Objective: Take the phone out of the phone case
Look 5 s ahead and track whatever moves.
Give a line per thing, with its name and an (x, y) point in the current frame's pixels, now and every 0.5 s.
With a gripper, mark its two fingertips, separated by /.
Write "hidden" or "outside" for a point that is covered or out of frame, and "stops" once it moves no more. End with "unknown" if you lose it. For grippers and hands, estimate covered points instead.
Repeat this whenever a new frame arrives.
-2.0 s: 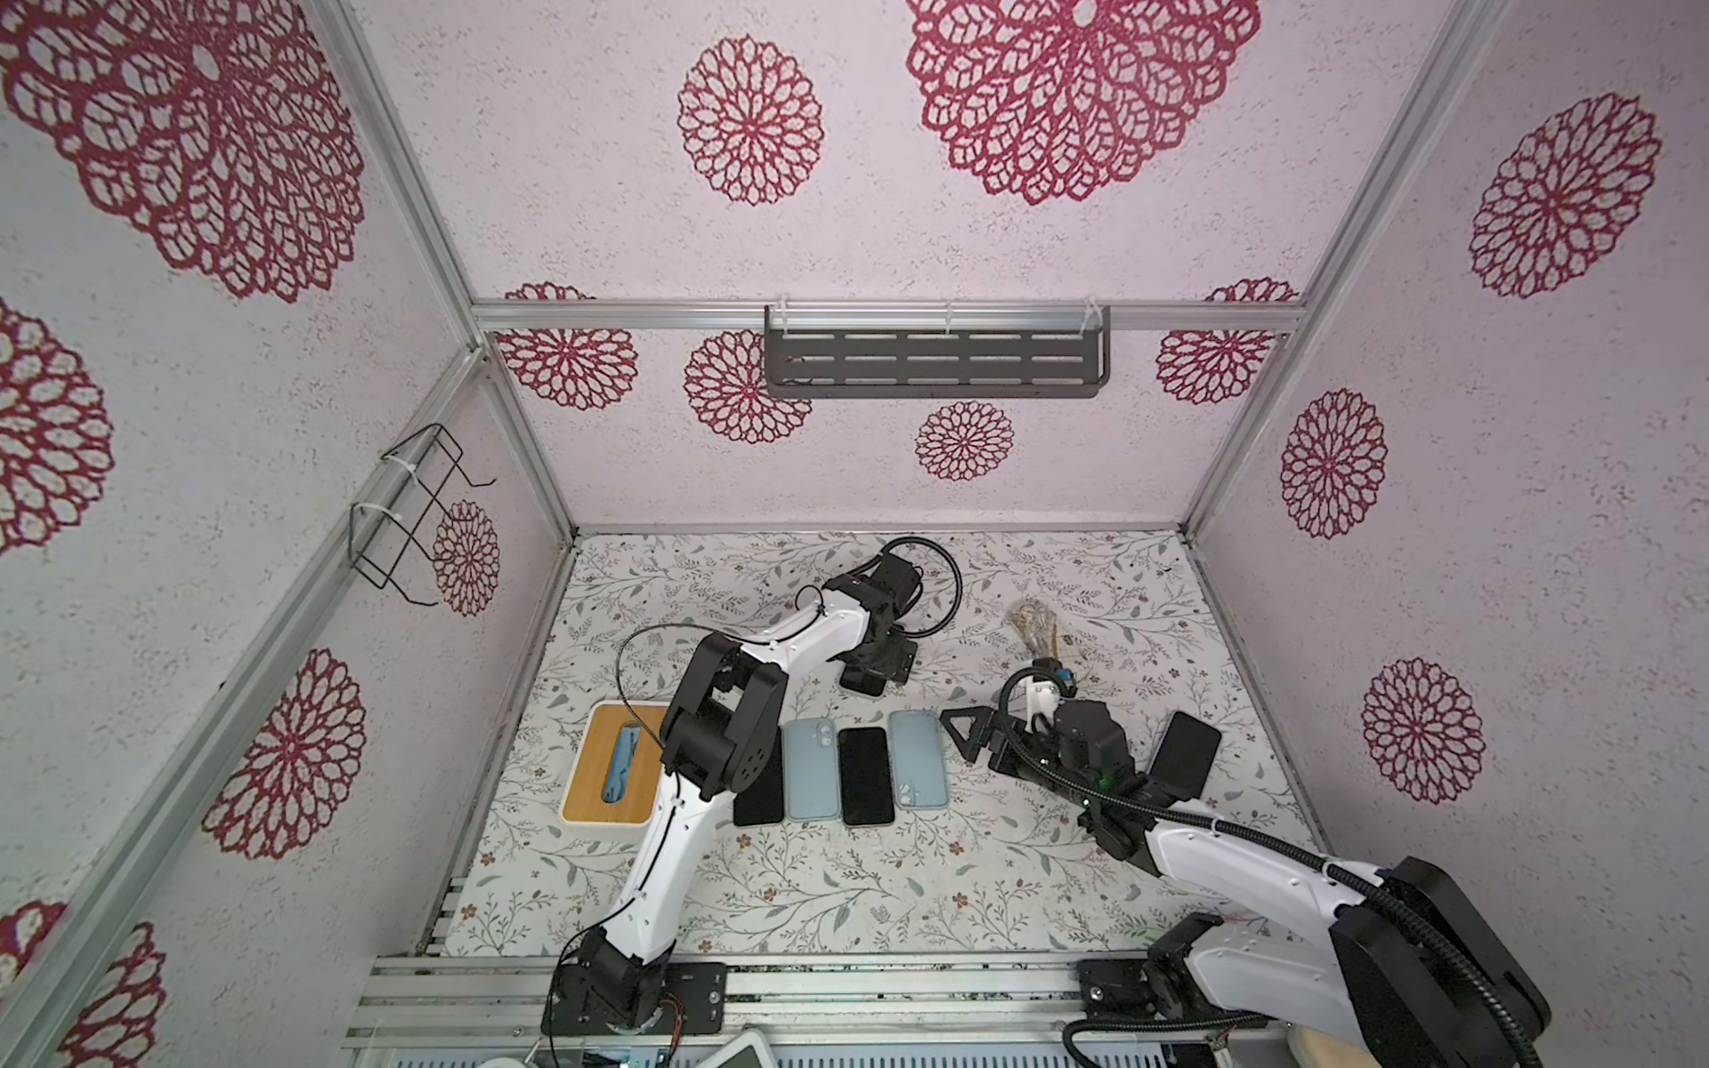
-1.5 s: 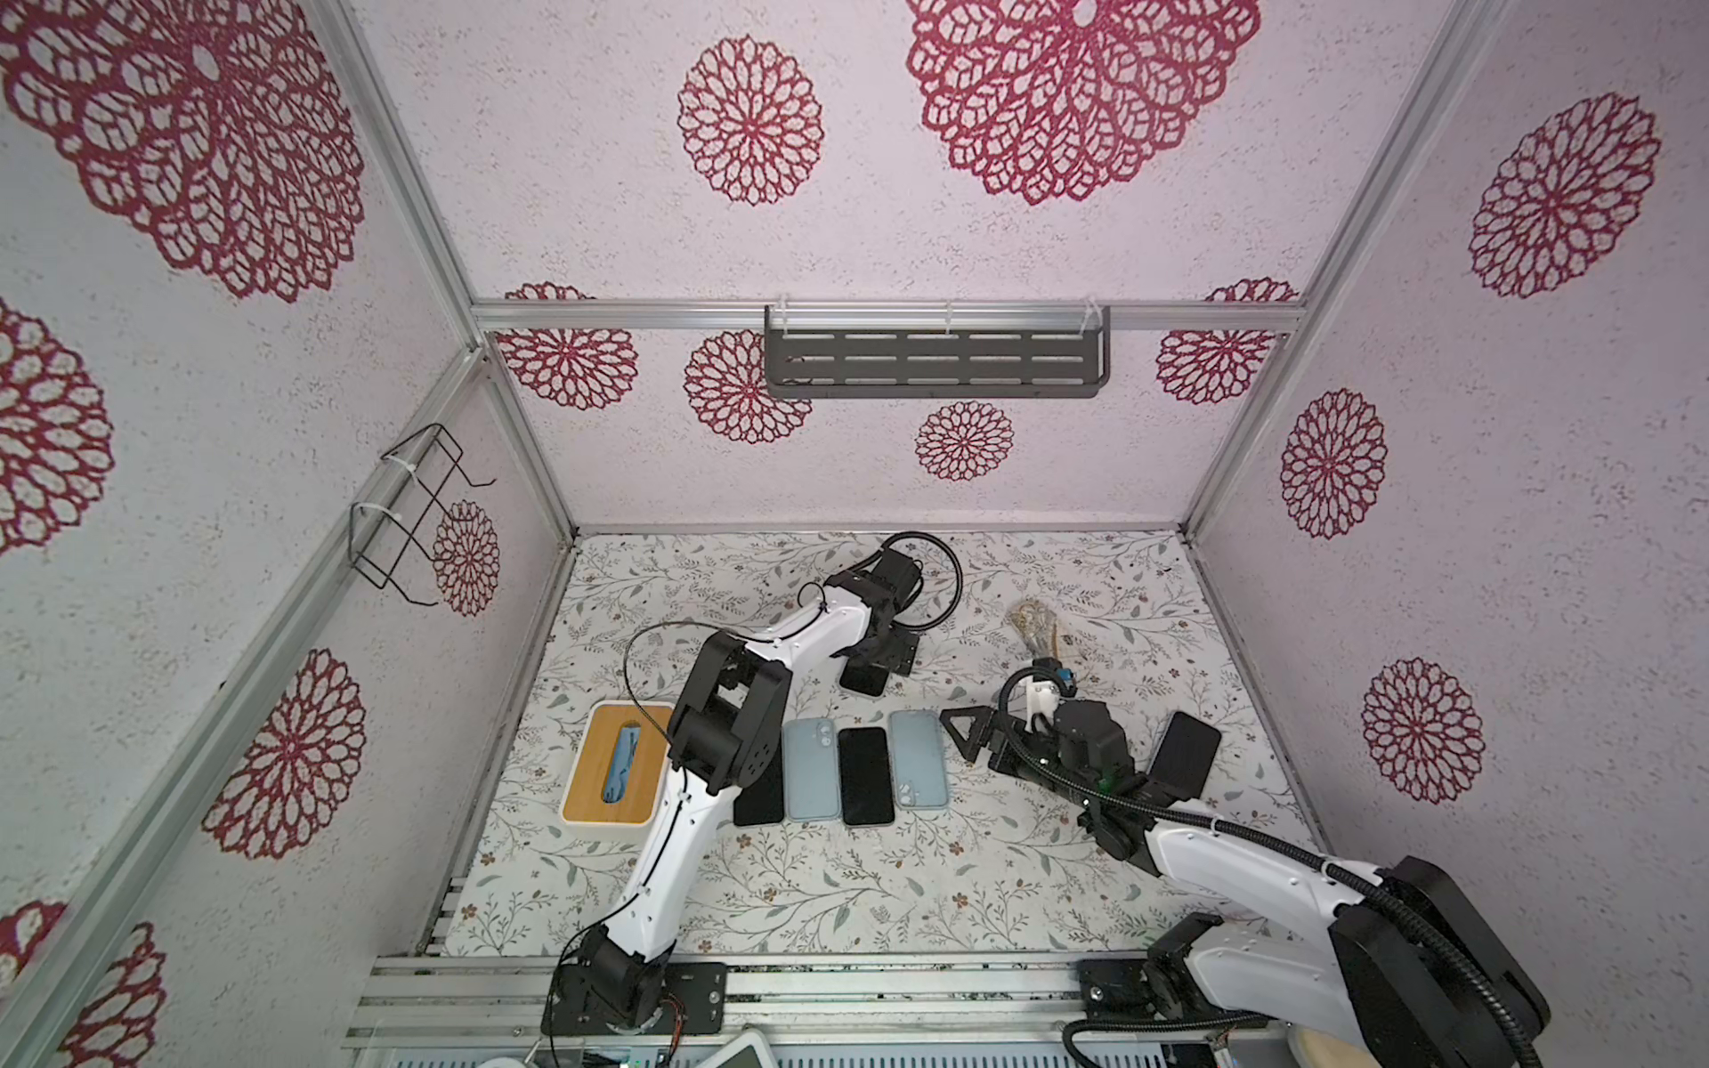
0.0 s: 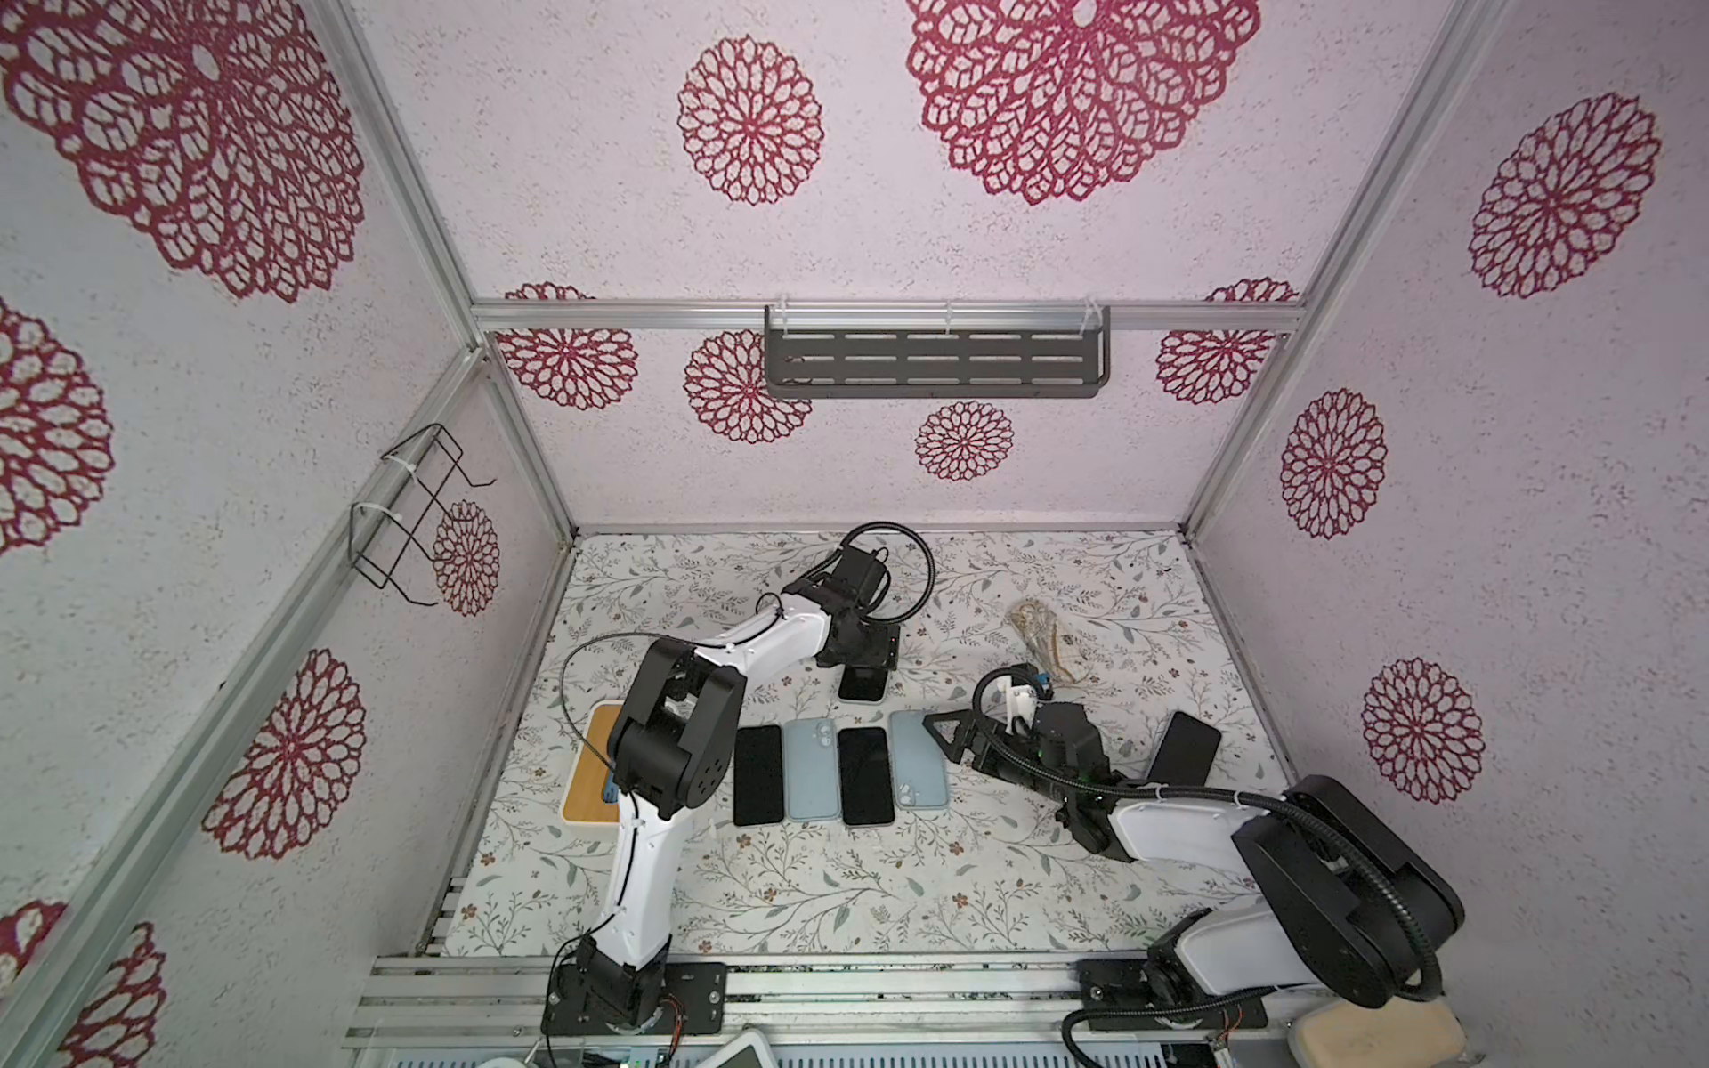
black smartphone: (868, 659) (882, 657) (899, 666) (914, 670) (921, 669) (922, 664) (919, 673) (916, 678) (920, 674) (909, 659) (899, 643)
pale phone case: (868, 659) (882, 657) (899, 666) (914, 670) (921, 669) (922, 664) (919, 673) (916, 678) (920, 674) (909, 659) (899, 643)
robot's left gripper: (850, 656)/(895, 657) (869, 656)/(915, 658) (878, 661)/(925, 662) (896, 664)/(944, 666) (856, 644)/(910, 639) (870, 659)/(900, 669) (889, 671)/(900, 677) (900, 675)/(904, 678) (904, 671)/(905, 672) (844, 612)/(848, 615) (878, 649)/(883, 651)
robot's right gripper: (927, 720)/(961, 734) (913, 700)/(940, 714) (907, 697)/(928, 711) (909, 694)/(912, 697) (920, 708)/(923, 709) (920, 702)/(922, 702) (923, 710)/(923, 709) (922, 716)/(923, 715) (922, 717)/(922, 715) (955, 736)/(961, 708) (920, 747)/(923, 715)

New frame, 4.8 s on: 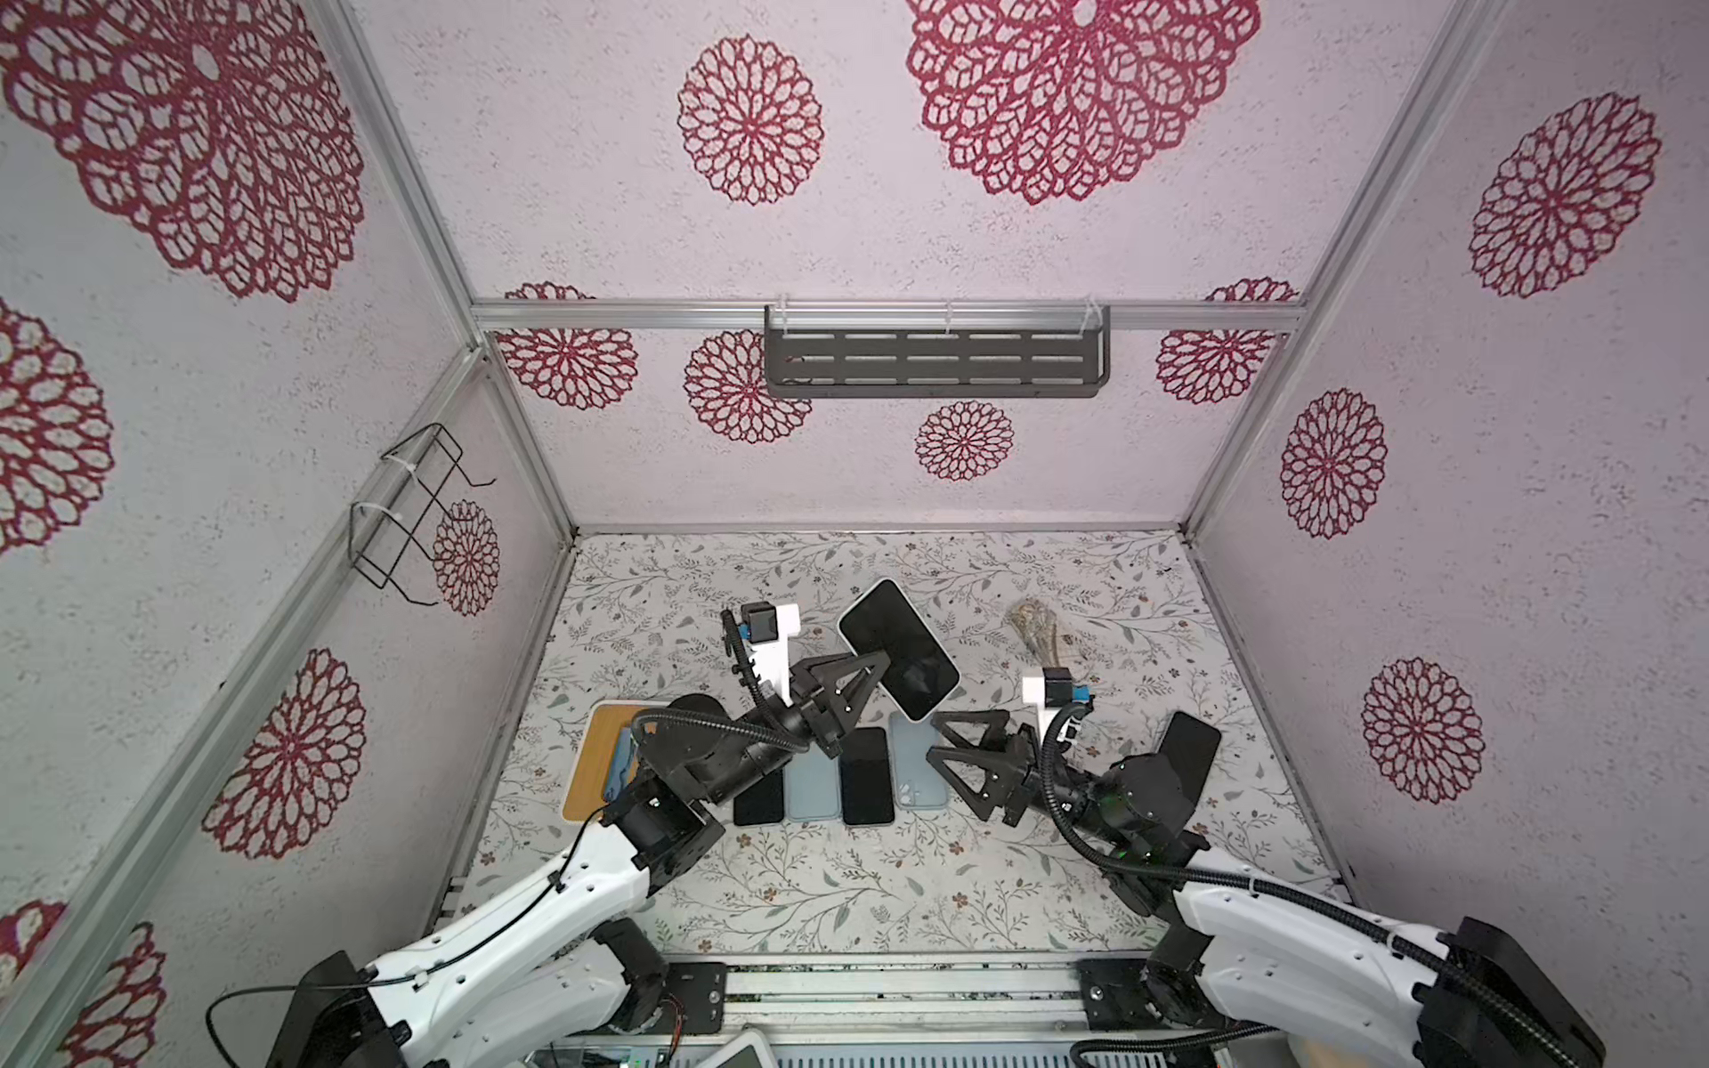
robot's right gripper: (929, 752)/(933, 719) (914, 741)/(915, 713) (918, 732)/(919, 709) (919, 718)/(918, 702) (919, 711)/(918, 704) (921, 711)/(920, 707) (934, 703)/(937, 696) (928, 713)/(937, 699) stops

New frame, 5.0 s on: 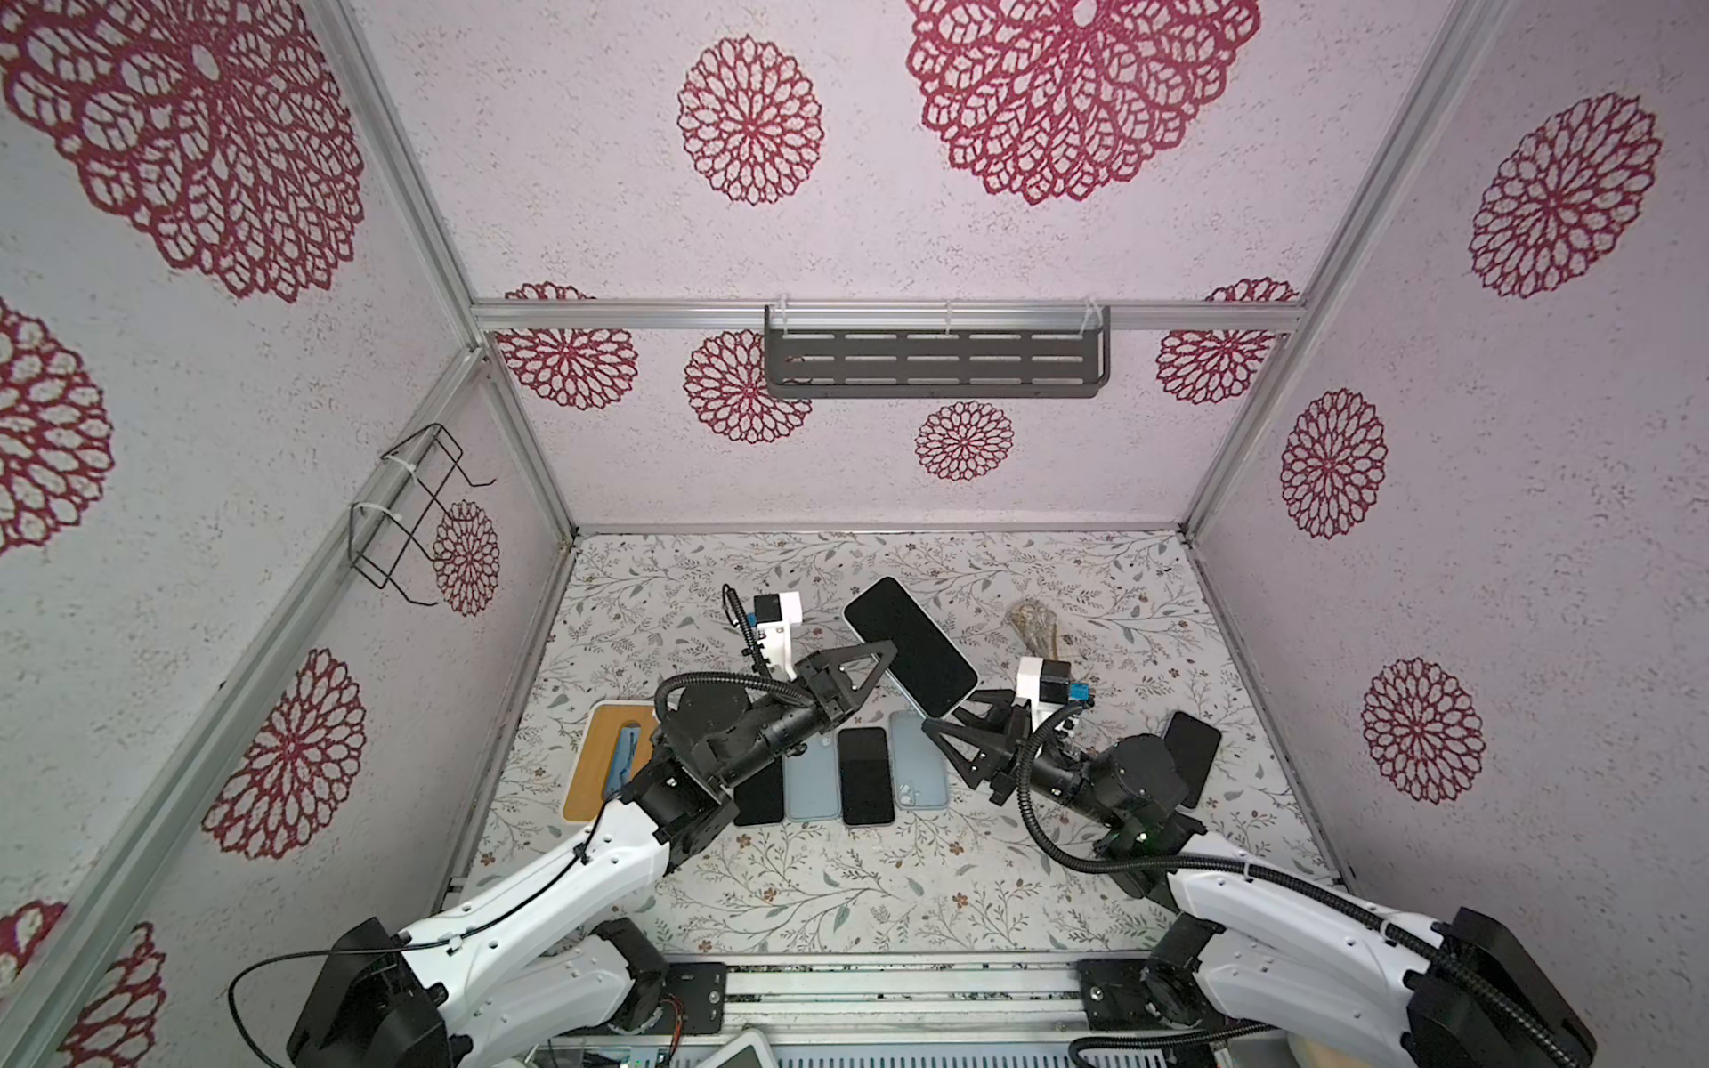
robot's right gripper: (925, 723)/(935, 694) (922, 715)/(933, 688) (921, 703)/(935, 680) (934, 693)/(953, 672) (941, 696)/(966, 678) (952, 726)/(959, 689) (949, 723)/(947, 691) stops

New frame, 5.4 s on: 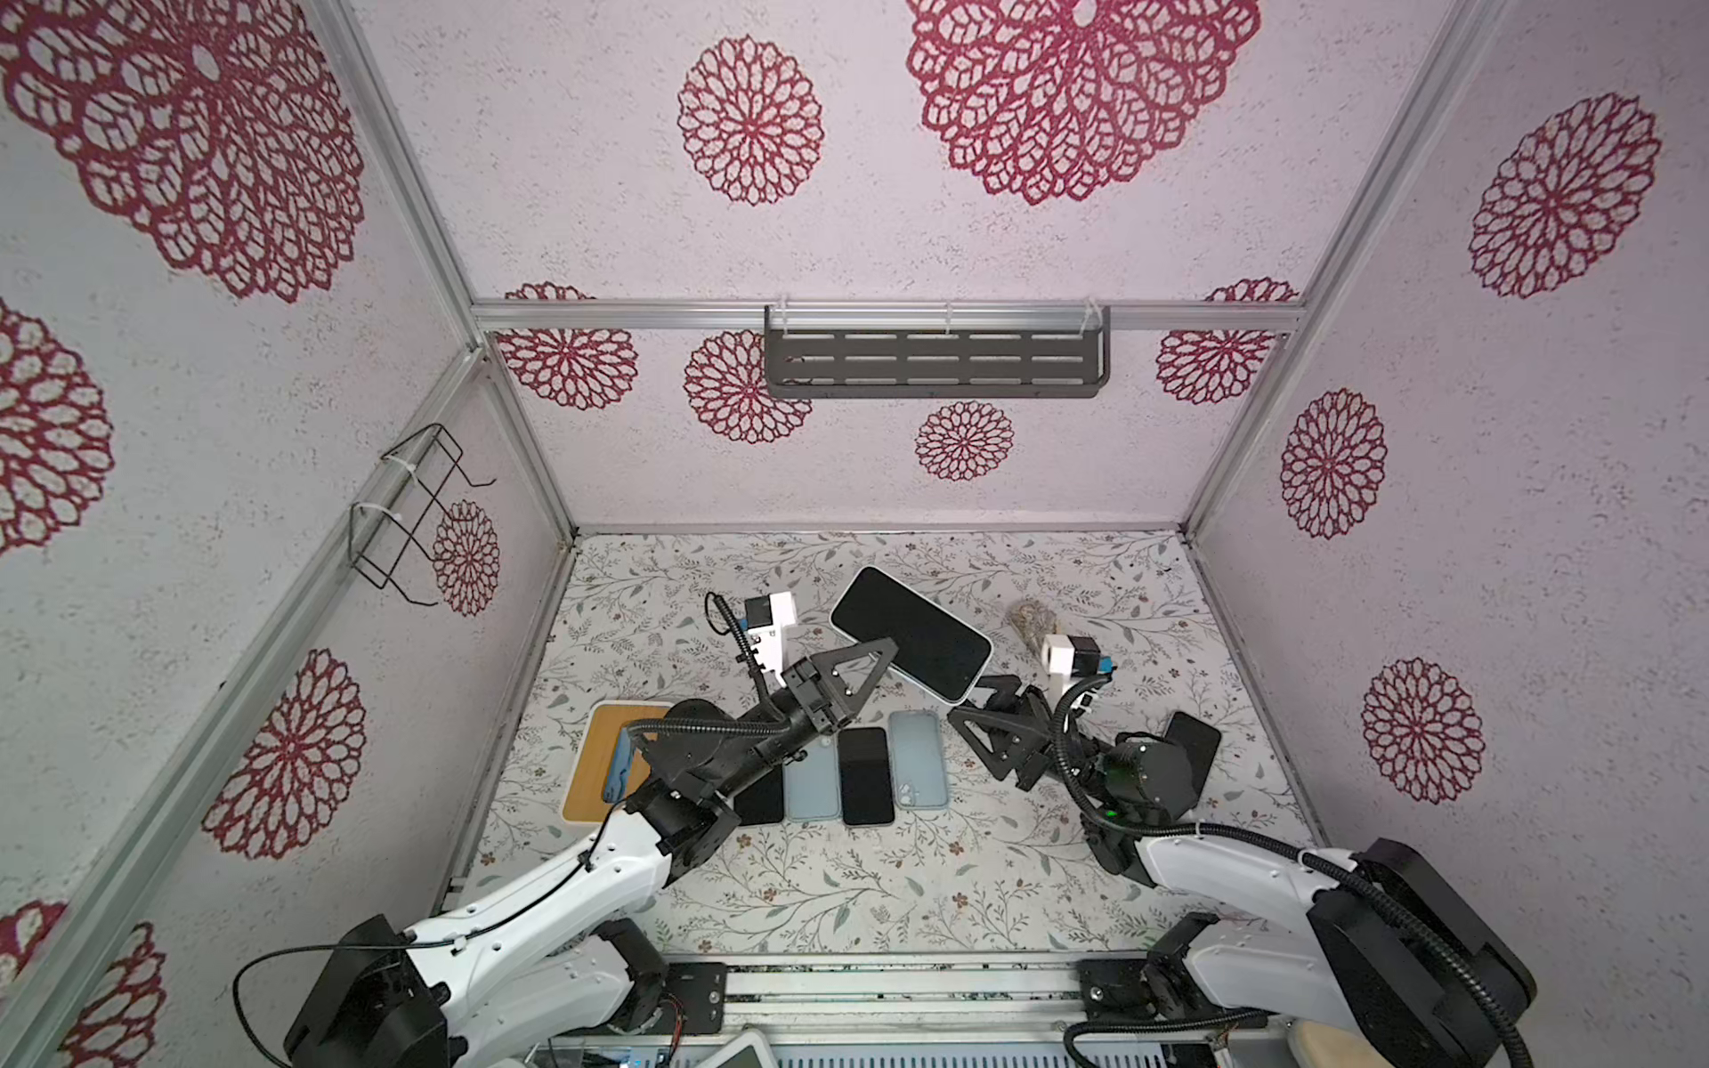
black smartphone: (911, 633) (911, 635) (911, 633) (911, 628) (904, 623) (876, 637) (853, 691) (877, 730) (884, 720) (888, 715) (899, 711)
pale phone case: (911, 633) (911, 635) (911, 633) (911, 628) (904, 623) (876, 637) (853, 691) (877, 730) (884, 720) (888, 715) (899, 711)
robot's left gripper: (892, 645)/(893, 644) (893, 646)/(893, 644) (896, 648)/(896, 647) (897, 646)/(898, 645) (896, 641)/(897, 641) (836, 631)/(838, 632) (835, 690)/(839, 694) (858, 725)/(861, 731) (867, 717)/(870, 723) (870, 713)/(873, 719) (881, 709)/(884, 714)
robot's right gripper: (951, 712)/(945, 682) (953, 712)/(946, 681) (952, 709)/(946, 681) (949, 703)/(943, 678) (943, 693)/(938, 674) (957, 691)/(966, 673) (944, 725)/(958, 697) (922, 777)/(922, 741) (915, 793)/(911, 757) (911, 789)/(907, 762) (911, 790)/(908, 773)

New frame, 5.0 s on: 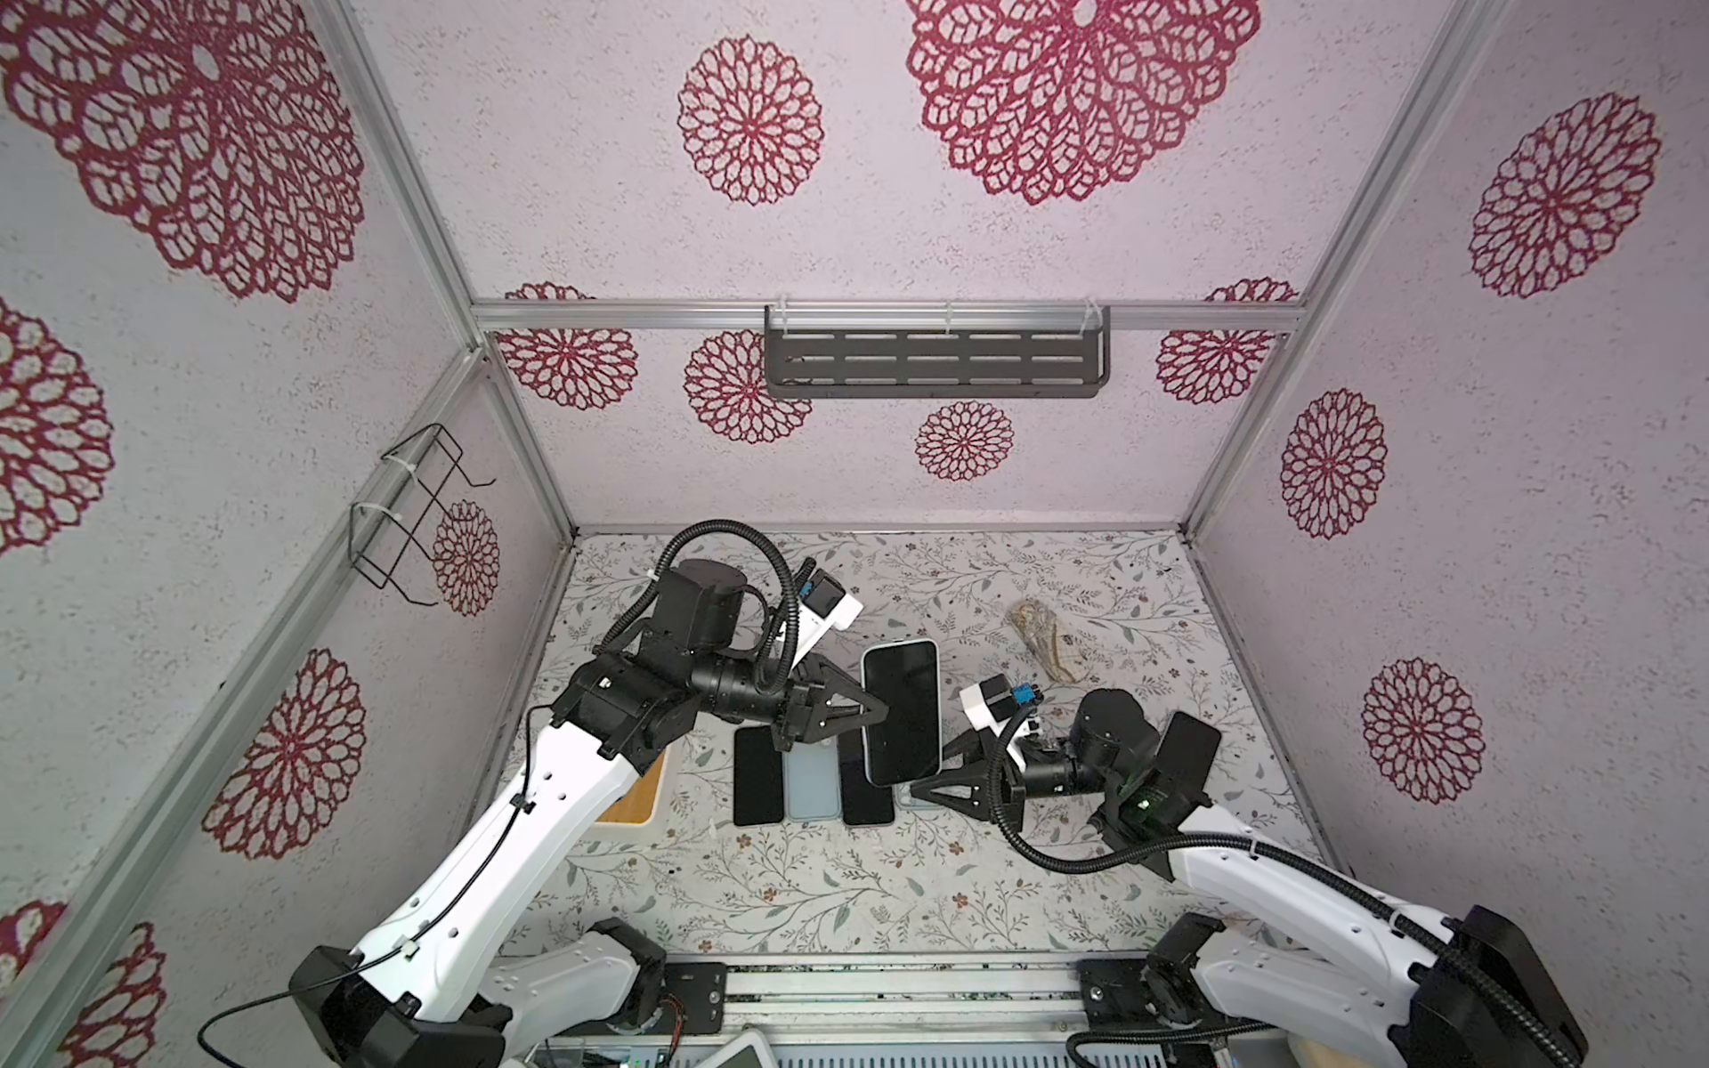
black smartphone: (900, 710) (902, 712) (904, 714) (905, 716) (906, 714) (915, 703) (926, 692) (924, 678) (909, 669) (907, 659) (912, 653)
pale phone case: (900, 710) (902, 712) (904, 714) (905, 716) (906, 714) (915, 703) (926, 692) (924, 678) (909, 669) (907, 659) (912, 653)
robot's left gripper: (883, 708)/(886, 713) (894, 699)/(897, 703) (885, 706)/(886, 710) (884, 710)/(886, 714) (887, 705)/(888, 710) (898, 690)/(899, 693) (920, 674)/(921, 674) (918, 660)/(919, 660) (888, 652)/(889, 651) (888, 639)/(888, 638) (891, 637)/(891, 636)
robot's right gripper: (911, 791)/(908, 775) (922, 802)/(916, 774) (930, 803)/(924, 776) (927, 800)/(923, 780) (925, 793)/(922, 781) (924, 788)/(922, 778) (915, 783)/(914, 774) (916, 758)/(919, 742) (961, 733)/(973, 708) (932, 741)/(937, 725) (924, 736)/(926, 721)

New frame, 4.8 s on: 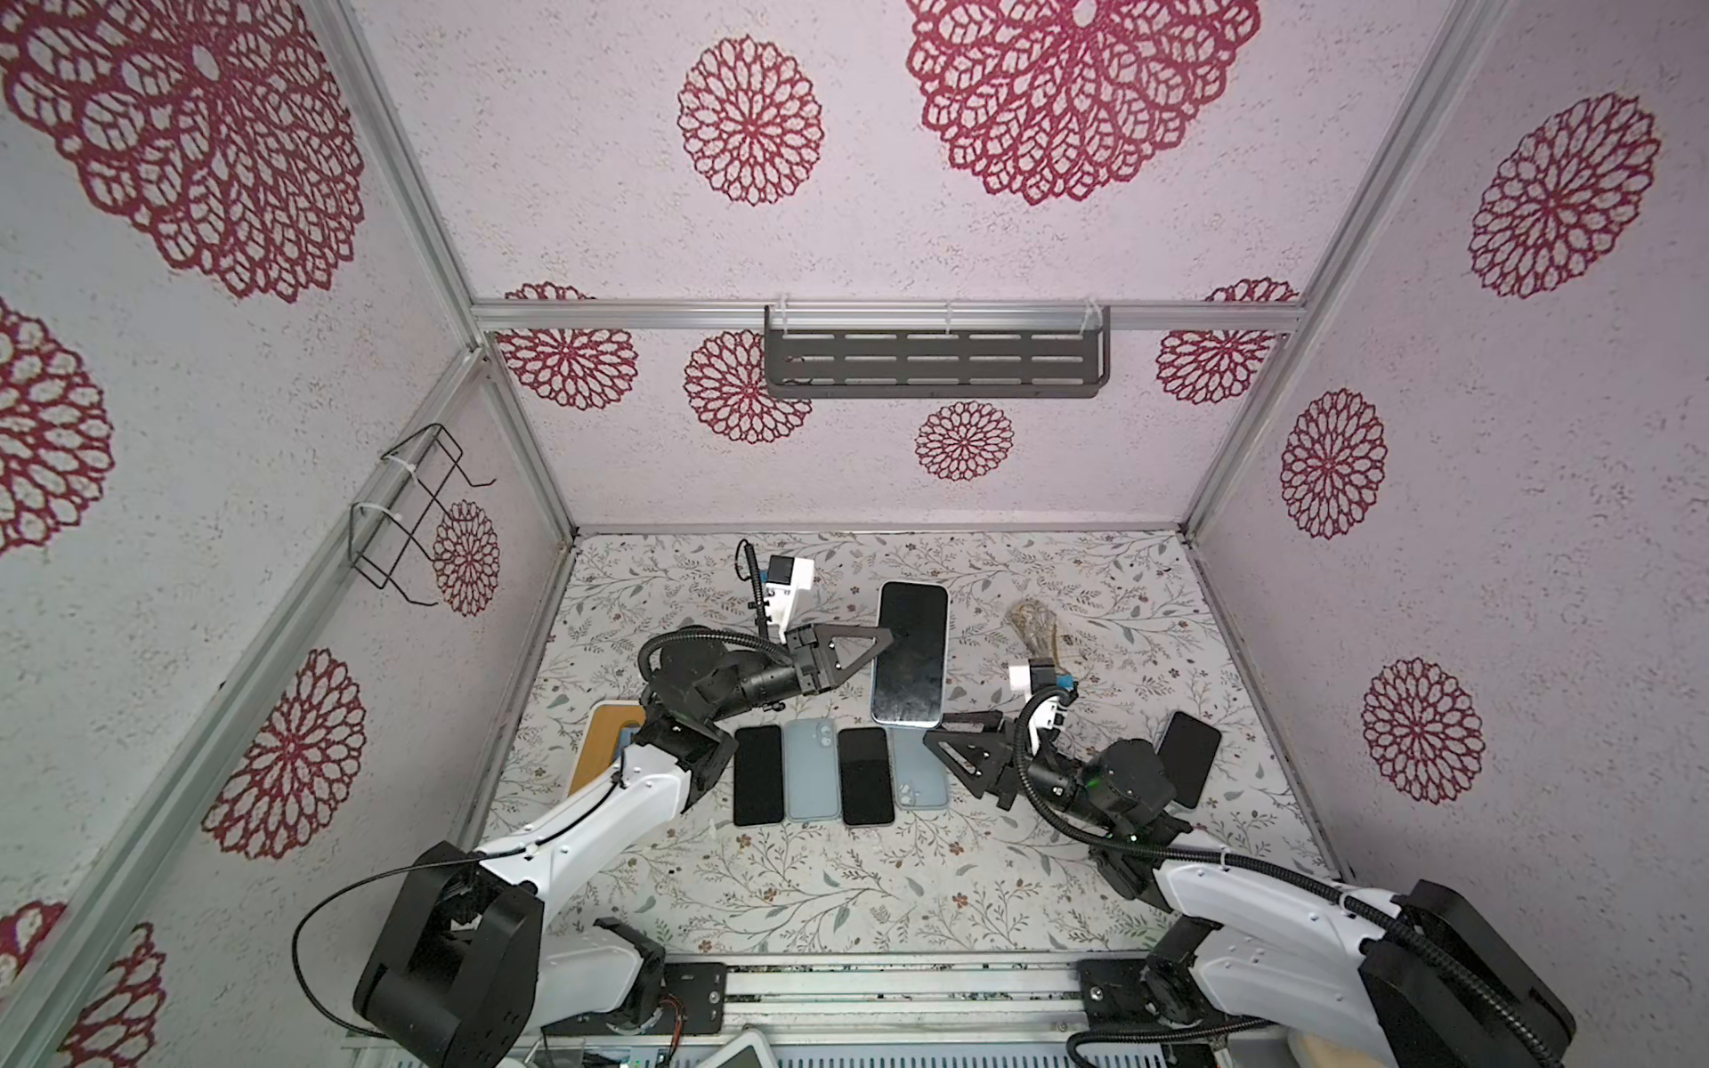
black smartphone: (911, 651) (913, 654) (919, 654) (932, 676) (932, 689) (943, 713) (956, 729) (959, 729) (961, 729) (964, 735) (968, 743)
pale phone case: (911, 651) (913, 654) (919, 654) (932, 676) (932, 689) (943, 713) (956, 729) (959, 729) (961, 729) (964, 735) (968, 743)
robot's left gripper: (890, 637)/(890, 636) (893, 638)/(894, 637) (901, 640)/(901, 639) (912, 659)/(913, 659) (907, 671)/(917, 666) (878, 686)/(917, 679) (921, 719)/(977, 758) (925, 740)/(971, 794) (939, 742)/(969, 785) (954, 739)/(970, 763) (961, 746)/(967, 754)
robot's right gripper: (925, 737)/(927, 721) (923, 736)/(925, 720) (920, 733)/(921, 717) (937, 709)/(937, 699) (941, 718)/(941, 717) (952, 739)/(952, 739) (963, 750)/(964, 750) stops

